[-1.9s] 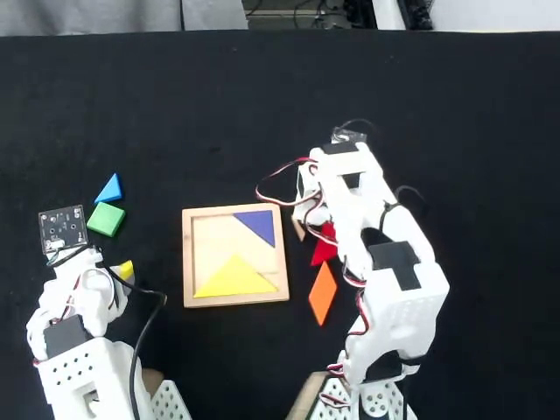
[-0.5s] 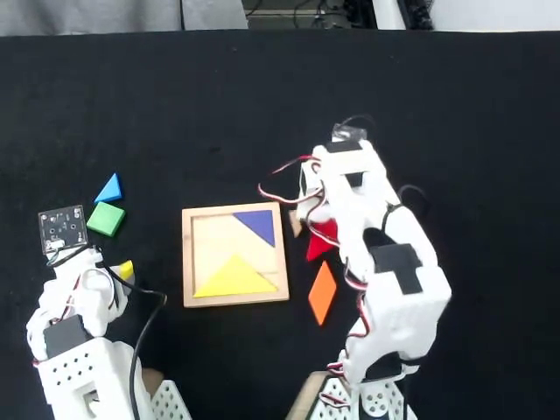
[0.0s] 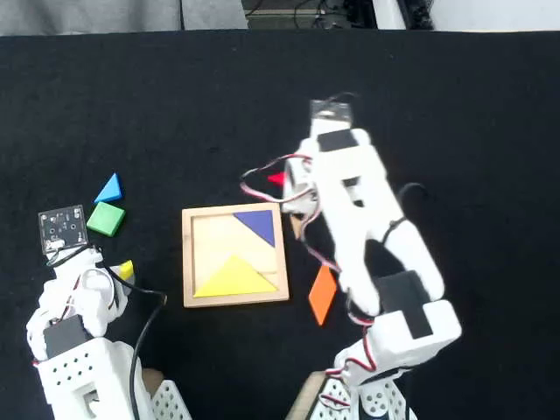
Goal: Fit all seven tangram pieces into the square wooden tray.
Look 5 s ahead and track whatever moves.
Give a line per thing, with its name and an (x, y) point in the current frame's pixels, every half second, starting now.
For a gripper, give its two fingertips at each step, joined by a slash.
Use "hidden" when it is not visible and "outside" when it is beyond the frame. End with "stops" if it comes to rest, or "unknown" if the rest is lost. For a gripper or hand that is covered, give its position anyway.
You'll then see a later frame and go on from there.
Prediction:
large red triangle: (308, 186) (308, 183) (308, 181) (306, 181) (305, 180) (304, 181) (304, 182) (305, 184) (312, 176) (278, 191) (235, 223)
right gripper: (302, 194)/(321, 185) (302, 194)/(318, 180) (303, 194)/(315, 176) (302, 194)/(313, 176) (301, 193)/(311, 175) (300, 193)/(311, 175) (300, 194)/(312, 176) (300, 194)/(313, 177) (305, 183)/(320, 169) (268, 194)/(287, 183) (222, 222)/(244, 214)

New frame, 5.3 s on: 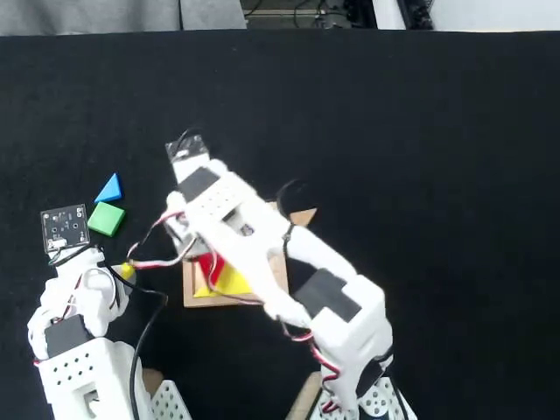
right gripper: (198, 248)/(220, 240) (197, 249)/(220, 241) (192, 249)/(220, 241) (210, 219)/(232, 211) (229, 214)/(246, 204) (221, 241)/(234, 233) (213, 251)/(225, 242) (215, 237)/(227, 228) (224, 244)/(236, 235) (227, 252)/(239, 244) (248, 235)/(262, 226)

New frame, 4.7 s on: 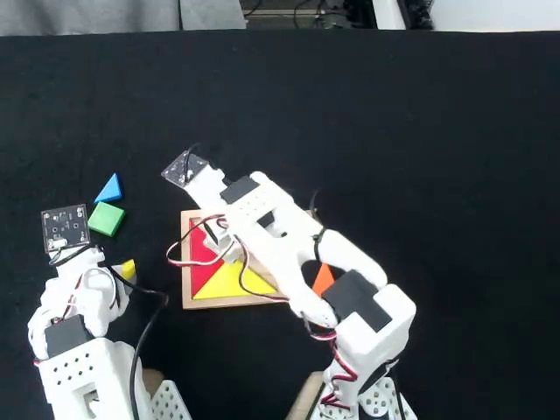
left gripper: (131, 262)/(124, 266) (131, 259)/(123, 264) (129, 255)/(120, 261) (137, 258)/(122, 261) (115, 222)/(93, 224) (105, 190)/(75, 193) (122, 176)/(88, 183) (130, 166)/(93, 176) (132, 177)/(94, 182) (133, 182)/(93, 183) (104, 169)/(64, 168)
right gripper: (226, 257)/(238, 249) (263, 220)/(277, 212) (343, 198)/(361, 194) (338, 197)/(357, 194) (338, 192)/(357, 190) stops

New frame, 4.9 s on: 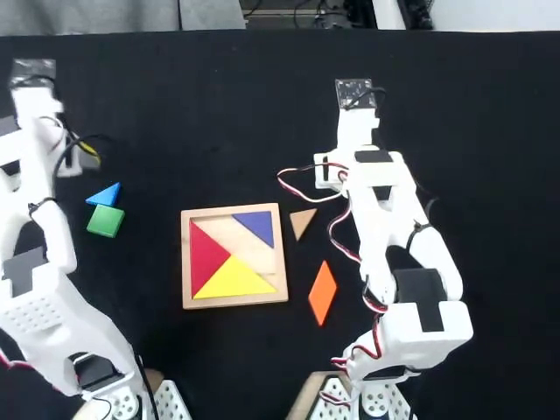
small blue triangle: (106, 196) (106, 196) (107, 195) (108, 194) (109, 192) (107, 189) (106, 186) (136, 173) (202, 207) (213, 217) (214, 220)
green square: (106, 220) (106, 220) (103, 226) (99, 232) (96, 238) stops
left gripper: (99, 163)/(57, 165) (123, 193)/(92, 181) (121, 201)/(95, 182) (119, 208)/(98, 183) (116, 215)/(101, 184) (112, 209)/(101, 181) (108, 203)/(101, 179) (137, 189)/(131, 167) (206, 218)/(200, 199) (219, 226)/(210, 210) (221, 232)/(211, 212)
right gripper: (339, 188)/(358, 186) (339, 188)/(358, 186) (339, 188)/(358, 186) (339, 188)/(358, 186) (339, 188)/(358, 186) (339, 188)/(358, 186) (339, 188)/(358, 186) (347, 186)/(366, 185) (371, 178)/(390, 180) (379, 177)/(398, 181) (380, 177)/(399, 180)

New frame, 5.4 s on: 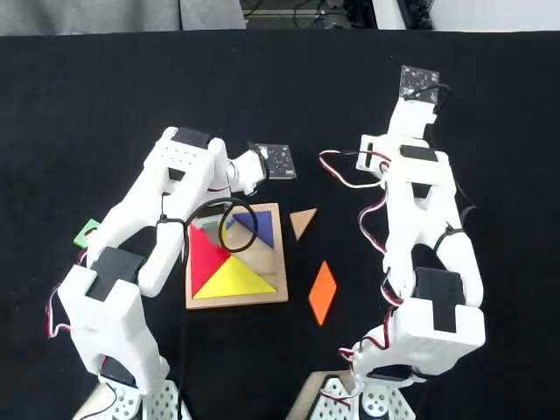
left gripper: (224, 241)/(211, 213) (228, 236)/(212, 208) (230, 228)/(212, 206) (222, 226)/(205, 204) (226, 228)/(208, 206) (223, 226)/(205, 205) (177, 216)/(152, 201) (115, 227)/(83, 219) (110, 239)/(77, 225) (113, 257)/(86, 224) (106, 253)/(87, 224)

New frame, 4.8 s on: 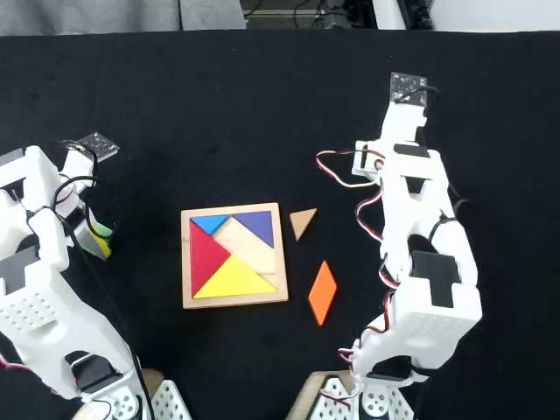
green square: (93, 235) (93, 235) hidden hidden hidden (230, 239) (231, 237) stops
left gripper: (108, 255)/(87, 224) (104, 250)/(87, 224) (157, 245)/(138, 223) (210, 240)/(188, 221) (243, 238)/(220, 222) (245, 249)/(221, 230) (247, 246)/(221, 228) (248, 239)/(219, 223) (248, 236)/(218, 221) (242, 234)/(211, 217) (228, 220)/(198, 207)

